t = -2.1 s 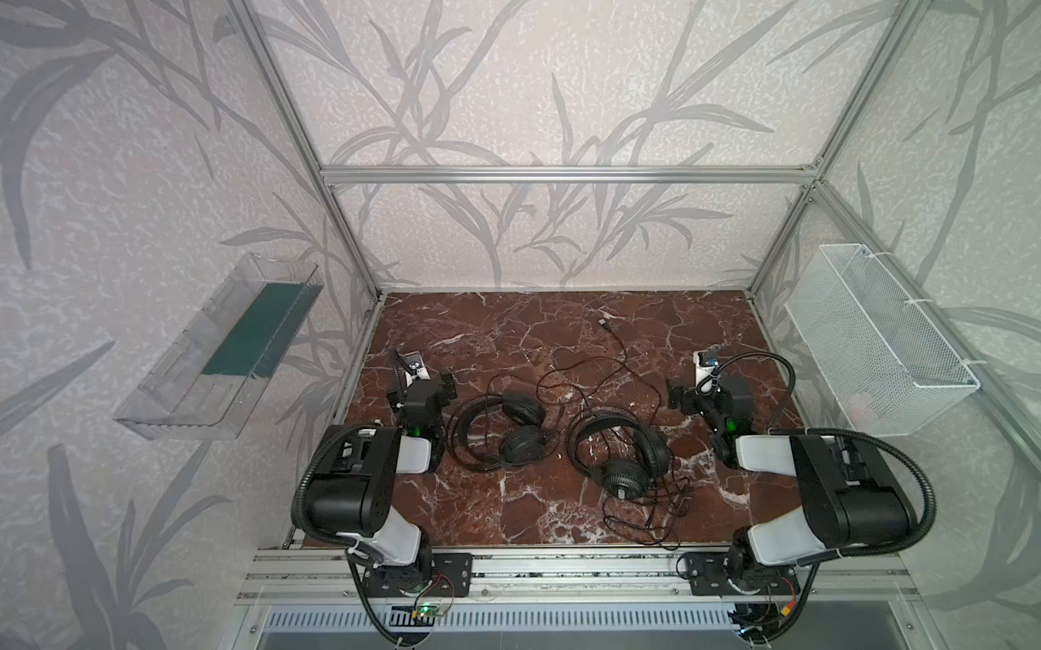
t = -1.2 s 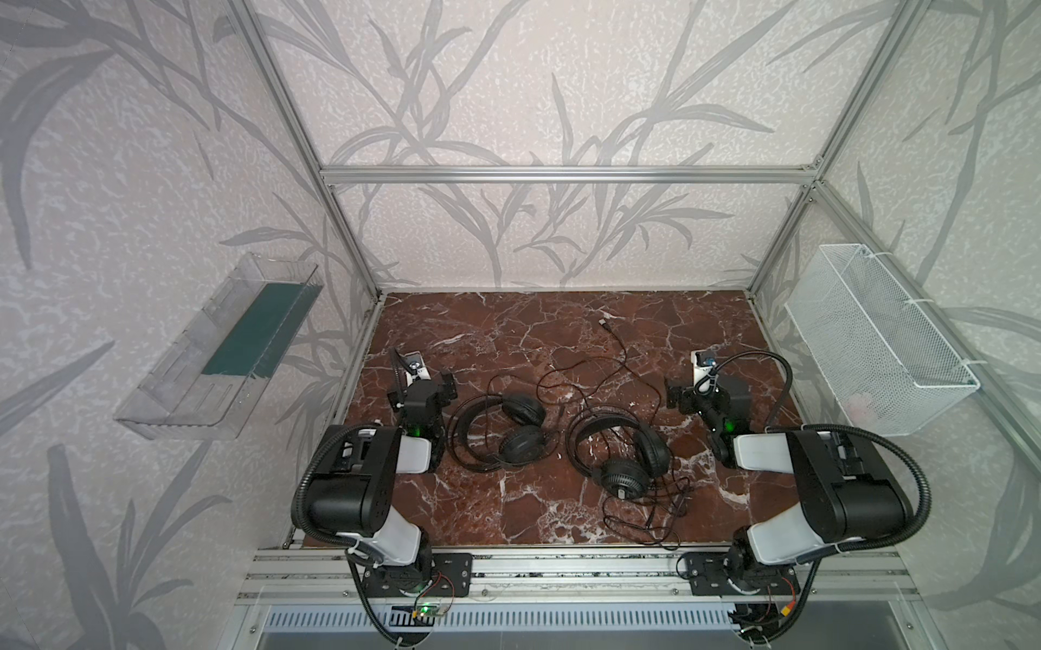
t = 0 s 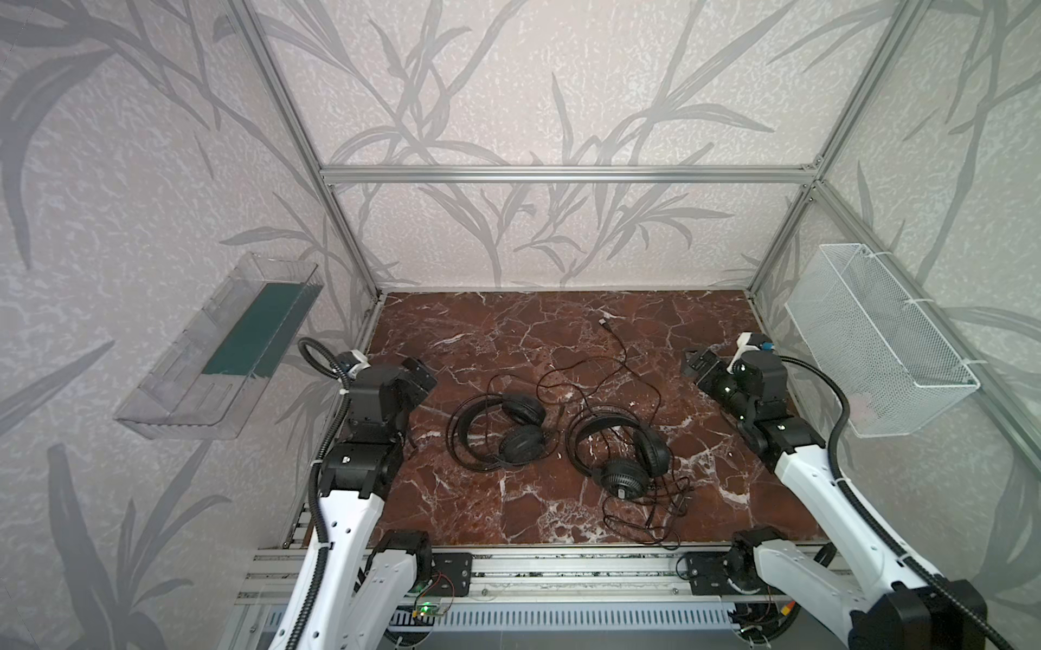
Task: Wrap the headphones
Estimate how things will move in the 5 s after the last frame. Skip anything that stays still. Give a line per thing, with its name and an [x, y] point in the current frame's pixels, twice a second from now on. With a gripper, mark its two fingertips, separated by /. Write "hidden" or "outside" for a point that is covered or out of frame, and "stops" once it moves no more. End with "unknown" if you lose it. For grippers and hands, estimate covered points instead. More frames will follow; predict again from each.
black wired headset: [507, 429] [507, 429] [507, 429] [511, 428] [513, 417] [516, 399] [524, 391] [530, 381] [529, 381] [531, 390] [531, 410]
left gripper: [384, 372]/[426, 367] [409, 410]/[447, 403] [434, 448]/[467, 438] [451, 442]/[474, 436] [454, 429]/[462, 426] [451, 411]/[455, 414] [456, 400]/[456, 410] [460, 392]/[463, 402] [459, 394]/[462, 404] [460, 401]/[463, 411] [460, 416]/[462, 425]
right gripper: [690, 361]/[714, 351] [670, 394]/[684, 379] [650, 427]/[654, 406] [643, 434]/[648, 413] [641, 435]/[646, 416] [636, 424]/[643, 404] [617, 409]/[624, 388] [589, 419]/[591, 404] [571, 397]/[574, 386] [583, 368]/[585, 359] [608, 326]/[612, 319]

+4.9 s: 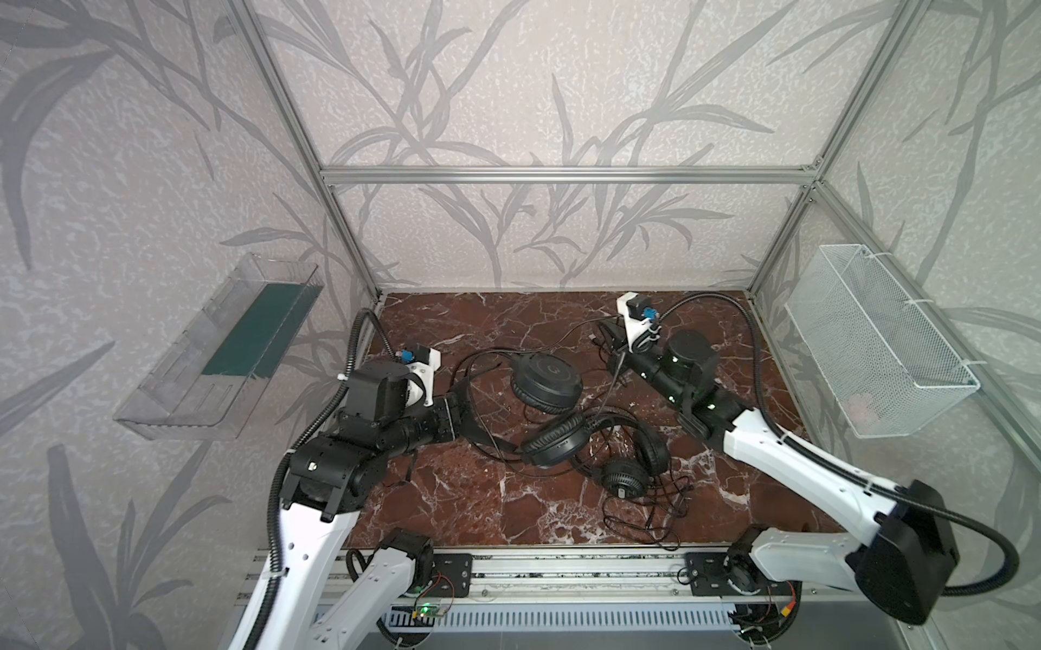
black wired headset: [530, 408] [534, 418] [493, 386] [449, 335] [456, 344] [481, 375] [506, 406] [509, 402] [512, 389] [535, 423] [546, 442]
left gripper: [459, 414]/[460, 424] [464, 419]/[465, 429] [425, 405]/[431, 413] [369, 373]/[378, 382] [381, 380]/[389, 390] [416, 402]/[422, 411] [451, 424]/[455, 432] [455, 417]/[458, 426] [460, 402]/[462, 410] [474, 420]/[475, 430] [480, 431]/[480, 441]
right gripper: [597, 330]/[600, 322] [639, 315]/[644, 310] [662, 356]/[667, 352] [642, 360]/[646, 356] [632, 380]/[637, 377] [626, 407]/[631, 403] [620, 434]/[625, 429] [602, 426]/[608, 421] [545, 398]/[552, 393] [548, 373]/[554, 368] [590, 359]/[594, 354]

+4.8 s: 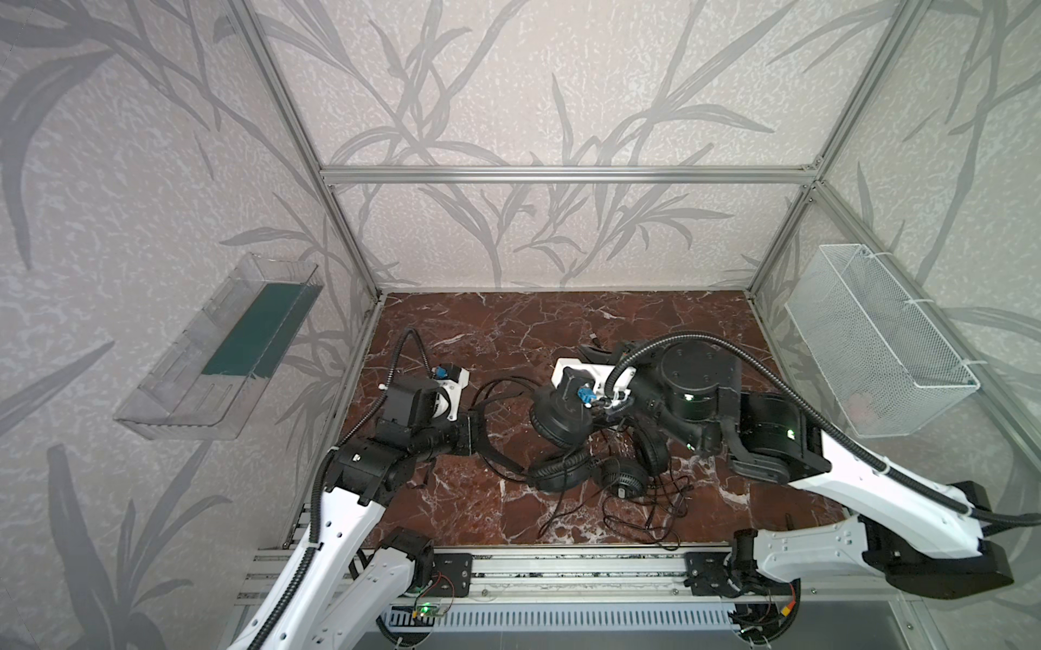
black wired headset: [543, 439] [550, 450] [551, 454] [554, 459] [557, 466] [557, 464] [558, 468] [558, 476] [550, 482] [545, 453] [541, 414]
left gripper: [478, 429]/[478, 439] [485, 434]/[485, 444] [486, 435]/[486, 445] [490, 438]/[490, 448] [494, 441]/[494, 451] [492, 442]/[492, 452] [492, 443]/[492, 453] [492, 446]/[492, 456] [480, 451]/[480, 462] [468, 435]/[469, 447] [459, 413]/[460, 425]
right gripper: [584, 356]/[589, 351] [602, 364]/[605, 359] [648, 373]/[651, 369] [664, 379]/[667, 374] [680, 387]/[683, 382] [674, 388]/[677, 383] [613, 366]/[616, 361] [544, 300]/[546, 293] [555, 260]/[557, 253] [564, 295]/[566, 289] [574, 350]/[576, 344]

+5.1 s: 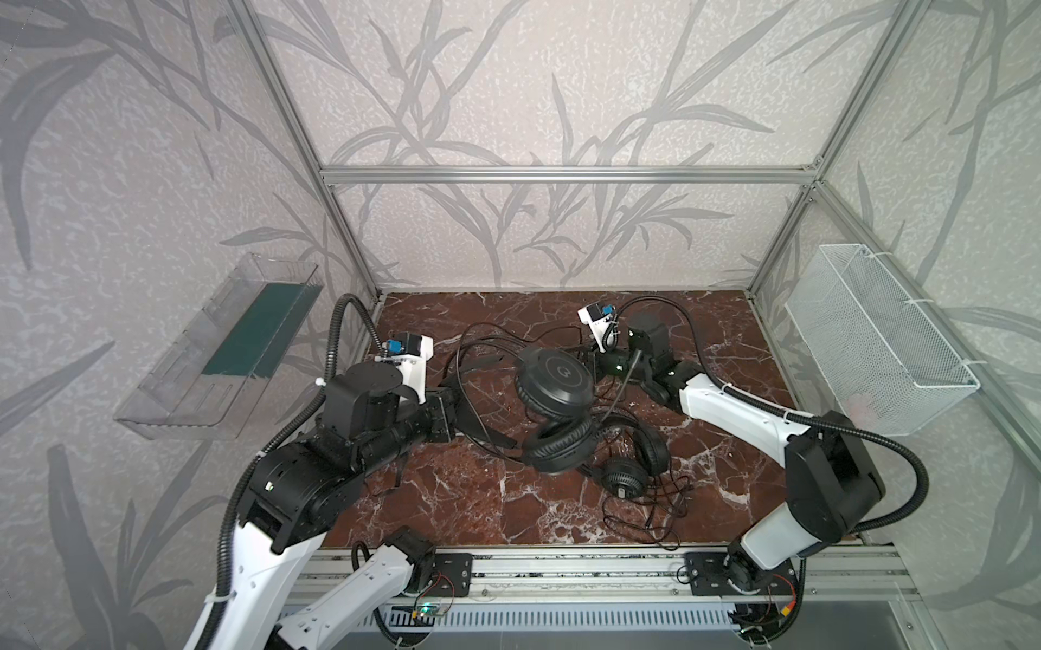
black wired headset: [540, 405] [544, 405] [543, 409] [525, 357] [498, 330] [491, 354] [493, 388] [499, 406] [514, 422] [526, 427] [536, 434]
left gripper: [457, 408]/[459, 419] [468, 404]/[469, 416] [465, 408]/[467, 419] [457, 379]/[463, 389] [444, 371]/[450, 381] [434, 382]/[439, 392] [434, 406]/[438, 416] [442, 421]/[446, 429] [460, 431]/[462, 439] [470, 433]/[470, 441] [479, 434]/[479, 442]
right gripper: [581, 364]/[582, 357] [592, 371]/[594, 365] [605, 366]/[607, 359] [580, 399]/[582, 393] [543, 418]/[546, 414] [532, 463]/[535, 458] [545, 484]/[548, 479] [524, 507]/[527, 502] [519, 499]/[522, 494] [520, 464]/[523, 459] [524, 442]/[528, 437]

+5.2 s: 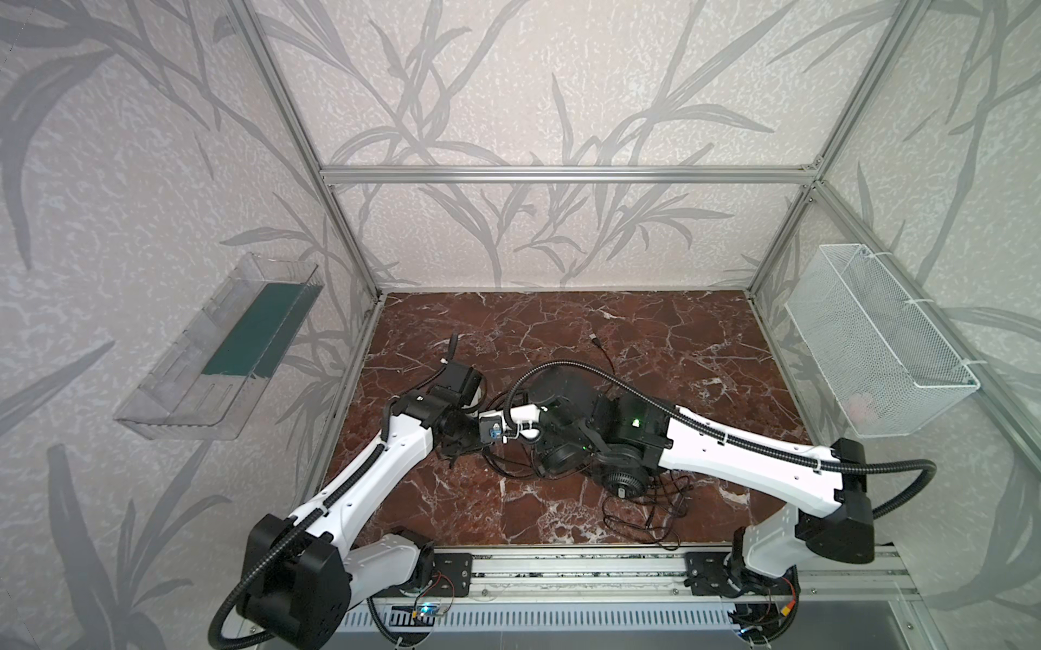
black wired headset: [540, 437] [551, 444] [554, 441] [555, 437] [547, 427] [540, 418] [532, 416] [532, 414] [534, 412] [535, 408] [534, 398]
left gripper: [483, 434]/[483, 442] [493, 432]/[493, 442] [492, 432]/[492, 442] [489, 430]/[489, 440] [481, 421]/[481, 430] [472, 411]/[472, 421] [461, 409]/[461, 418] [459, 408]/[459, 418] [459, 406]/[459, 416] [460, 403]/[460, 413] [462, 395]/[462, 405]
right gripper: [527, 437]/[530, 432] [529, 408]/[532, 403] [529, 383]/[532, 379] [530, 363]/[533, 358] [537, 358]/[540, 353] [545, 353]/[547, 348] [556, 347]/[558, 342] [567, 354]/[569, 349] [574, 369]/[576, 364] [579, 382]/[581, 377] [573, 372]/[574, 367]

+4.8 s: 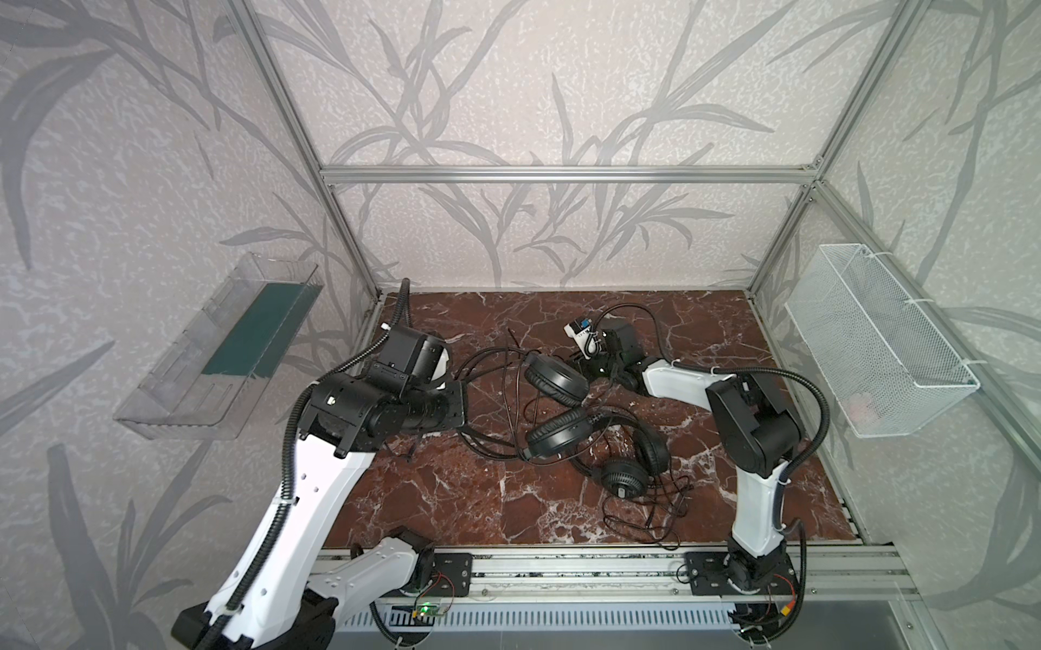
black wired headset: [535, 405] [531, 388] [535, 385] [542, 396] [545, 401] [545, 401] [536, 373] [535, 367] [542, 393] [547, 416] [549, 428]
left gripper: [464, 400]/[464, 409] [459, 388]/[461, 397] [463, 388]/[464, 397] [469, 395]/[469, 405] [470, 398]/[470, 408] [470, 398]/[470, 408] [465, 373]/[466, 383] [465, 373]/[466, 382] [472, 391]/[473, 401] [478, 406]/[478, 416] [480, 413]/[480, 423]
right gripper: [573, 372]/[574, 367] [573, 372]/[574, 367] [574, 373]/[575, 369] [566, 374]/[568, 369] [558, 366]/[559, 361] [556, 368]/[558, 363] [538, 407]/[541, 402] [555, 387]/[557, 382] [563, 352]/[566, 347] [565, 319]/[568, 314] [572, 287]/[575, 282]

